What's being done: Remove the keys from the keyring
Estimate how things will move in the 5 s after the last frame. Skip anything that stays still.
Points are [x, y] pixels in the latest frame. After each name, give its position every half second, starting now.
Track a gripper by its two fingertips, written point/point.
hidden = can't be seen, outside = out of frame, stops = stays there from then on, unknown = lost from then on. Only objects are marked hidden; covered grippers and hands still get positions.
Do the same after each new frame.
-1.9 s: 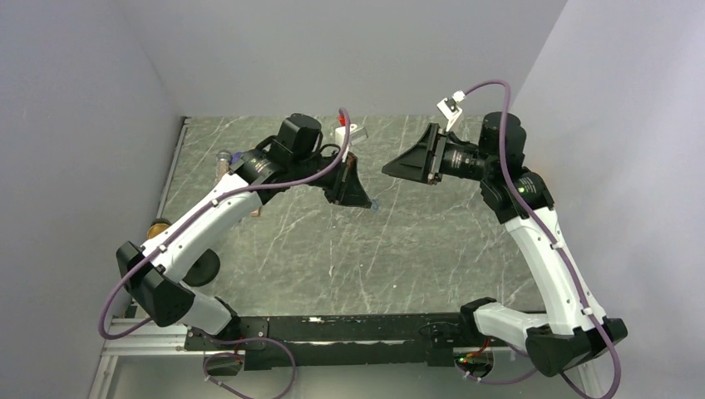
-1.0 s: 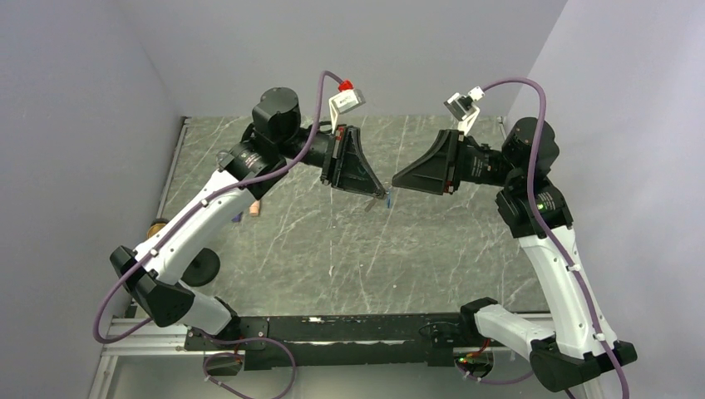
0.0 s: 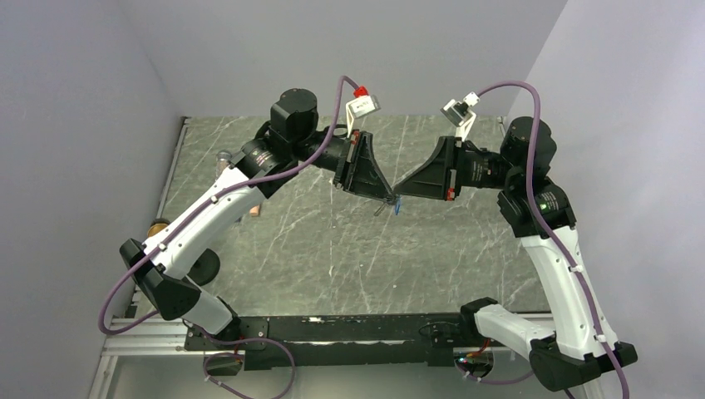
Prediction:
blue key tag: [398, 205] [398, 206] [399, 204] [399, 199] [398, 192] [397, 180] [397, 165] [404, 156] [396, 142] [397, 156] [397, 157]
silver key with keyring: [383, 206] [384, 206] [383, 205] [383, 199] [382, 192] [384, 180] [384, 163] [387, 141] [379, 130] [382, 142] [383, 148]
robot's left gripper: [394, 199]/[394, 199] [396, 192]/[395, 198] [390, 181]/[389, 190] [388, 187]/[388, 195] [393, 187]/[393, 188] [394, 177]/[394, 177] [394, 155]/[394, 155] [378, 114]/[382, 127] [348, 84]/[356, 119] [363, 100]/[369, 128] [379, 112]/[382, 134]
robot's right gripper: [394, 188]/[394, 188] [395, 191]/[395, 191] [395, 188]/[395, 188] [397, 179]/[396, 179] [395, 176]/[395, 176] [399, 164]/[399, 164] [405, 148]/[405, 148] [399, 133]/[399, 133] [395, 119]/[395, 119] [392, 136]/[392, 136] [395, 137]/[395, 137]

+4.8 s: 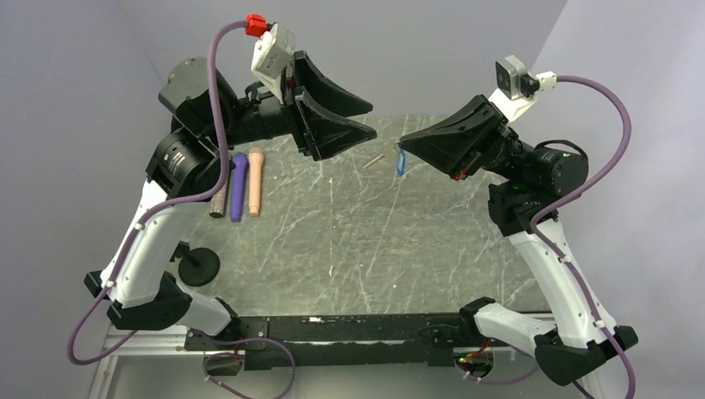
blue key tag: [401, 162] [390, 148] [399, 153] [398, 152] [398, 150] [396, 160] [394, 171] [389, 162] [388, 153] [392, 150] [399, 152]
silver key with keyring: [381, 154] [386, 136] [390, 136] [395, 136] [398, 136] [397, 150] [393, 164] [390, 155] [387, 144] stops
robot's left gripper: [371, 107]/[376, 131] [390, 123]/[391, 141] [391, 130]/[392, 140] [399, 136]/[399, 139] [400, 136]/[400, 136] [397, 148]/[397, 148] [395, 168]/[395, 168] [390, 157]/[390, 157] [386, 141]/[386, 141] [386, 136]/[386, 136] [395, 138]/[395, 138]
robot's right gripper: [400, 139]/[400, 138] [393, 130]/[393, 130] [398, 128]/[398, 128] [400, 129]/[400, 129] [406, 146]/[404, 120] [415, 160]/[418, 128] [398, 166]/[398, 139] [401, 163]/[392, 137] [397, 150]/[390, 136] [398, 140]/[392, 129] [397, 135]/[392, 128]

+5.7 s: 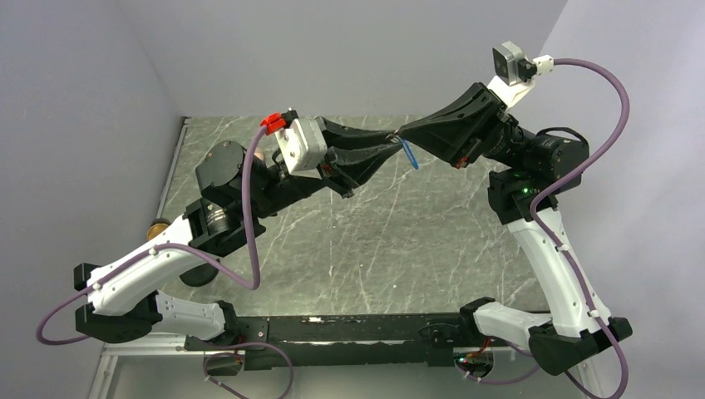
blue key tag: [409, 154] [398, 153] [401, 159] [402, 159] [403, 161] [410, 162] [418, 162] [424, 163] [426, 161] [420, 156] [408, 157]
silver key with keyring: [392, 139] [388, 151] [389, 149] [391, 149] [393, 150] [395, 154] [398, 158] [403, 163] [406, 162] [406, 159] [396, 148]
robot's left gripper: [397, 131]/[402, 143] [383, 124]/[400, 160] [377, 136]/[388, 162] [391, 148]/[395, 158] [392, 149]/[395, 157] [396, 160]/[396, 160] [397, 163]/[397, 163] [401, 163]/[401, 163] [405, 161]/[405, 161] [407, 161]/[407, 161] [395, 152]/[395, 152]
robot's right gripper: [400, 129]/[400, 129] [398, 134]/[398, 134] [398, 133]/[398, 133] [402, 136]/[402, 136] [402, 140]/[402, 139] [404, 146]/[404, 146] [405, 149]/[405, 149] [408, 151]/[408, 151] [411, 150]/[410, 150] [416, 155]/[400, 150] [416, 161]/[389, 140]

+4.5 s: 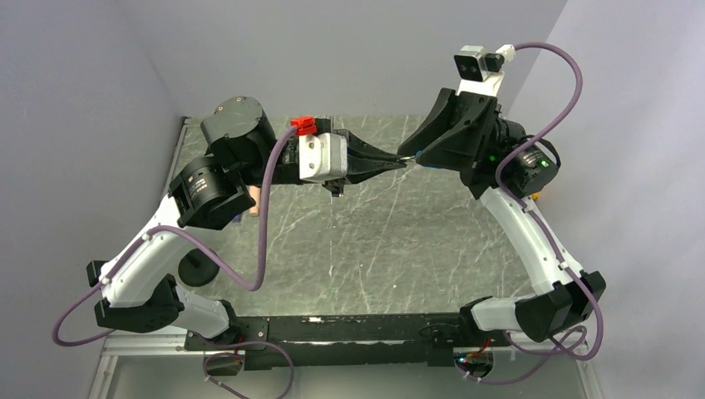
blue key tag: [420, 155] [406, 155] [390, 132] [383, 119] [387, 125] [389, 131] [394, 135] stops
silver key with keyring: [407, 159] [395, 146] [382, 129] [376, 121] [379, 125] [381, 129] [386, 132] [389, 130] stops
robot's left gripper: [406, 160]/[406, 160] [394, 151]/[394, 151] [381, 130]/[381, 130] [372, 121]/[372, 122] [374, 126]/[374, 126] [378, 133]/[378, 133] [383, 135]/[383, 135] [385, 131]/[385, 131] [389, 132]/[389, 132] stops
robot's right gripper: [417, 157]/[399, 149] [415, 159]/[389, 138] [410, 110]/[410, 112] [395, 117]/[398, 129] [397, 118]/[399, 131] [402, 116]/[402, 129] [401, 117]/[401, 127] [399, 124]/[399, 130] [399, 130]/[399, 132] [400, 133]/[400, 133] [401, 140]/[401, 140]

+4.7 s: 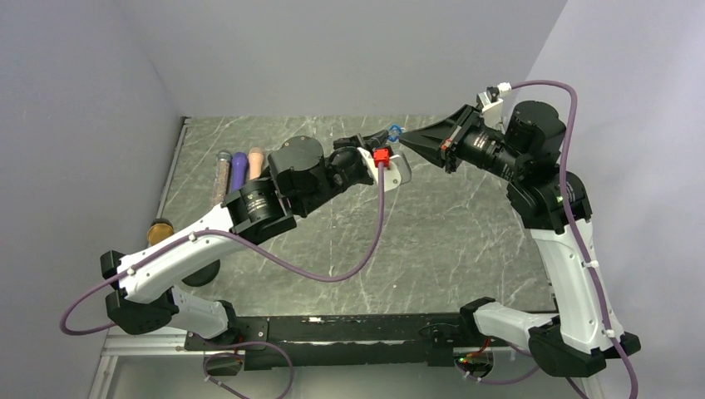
blue key tag: [394, 132] [399, 136] [391, 116] [385, 105] [375, 92] [375, 93] [381, 92] [394, 92] [395, 89] [396, 89] [400, 106]
silver key with keyring: [390, 133] [392, 137] [386, 133] [384, 124] [377, 112] [376, 112] [380, 111] [392, 109] stops
robot's left gripper: [387, 134]/[387, 134] [388, 139]/[388, 139] [384, 136]/[384, 136] [385, 131]/[385, 131] [378, 119]/[378, 119] [374, 118]/[374, 118] [383, 120]/[383, 120] [395, 118]/[395, 118] stops
robot's right gripper: [401, 135]/[401, 136] [400, 143]/[401, 143] [400, 145]/[400, 145] [403, 139]/[405, 141] [414, 123]/[414, 114] [403, 105]/[402, 97] [405, 95]/[402, 87] stops

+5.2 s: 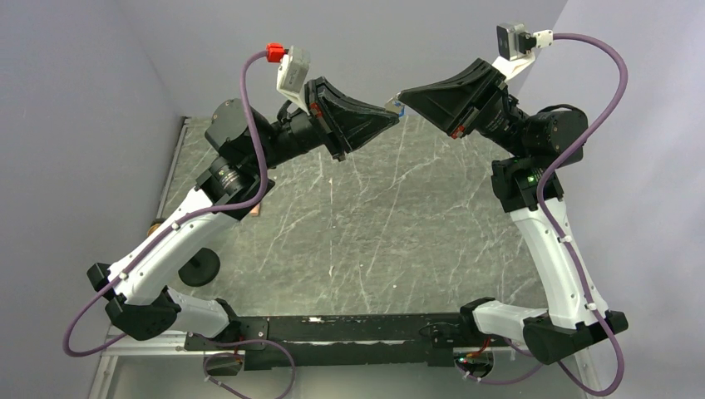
blue key tag: [401, 111] [401, 122] [400, 134] hidden hidden [382, 165] [375, 209] [384, 229] [387, 224] [387, 220] [386, 215]
silver key with keyring: [393, 106] [394, 119] [392, 137] [391, 148] [391, 158] [390, 170] [388, 154] [372, 144] [341, 153] [328, 170] hidden
robot's left gripper: [397, 115]/[397, 115] [397, 126]/[397, 126] [392, 145]/[392, 146] [390, 156]/[390, 156] [390, 165]/[390, 165] [387, 177]/[387, 177] [386, 157]/[386, 157] [373, 138]/[373, 138] [338, 156]/[338, 156] [315, 185]/[315, 185] [308, 203]/[308, 203]
robot's right gripper: [400, 93]/[400, 93] [400, 106]/[400, 106] [399, 130]/[399, 130] [398, 143]/[398, 143] [398, 153]/[398, 153] [395, 170]/[395, 170] [381, 211]/[381, 211] [384, 214]/[384, 214] [389, 212]/[389, 212] [391, 208]/[391, 208] [391, 206]/[392, 206]

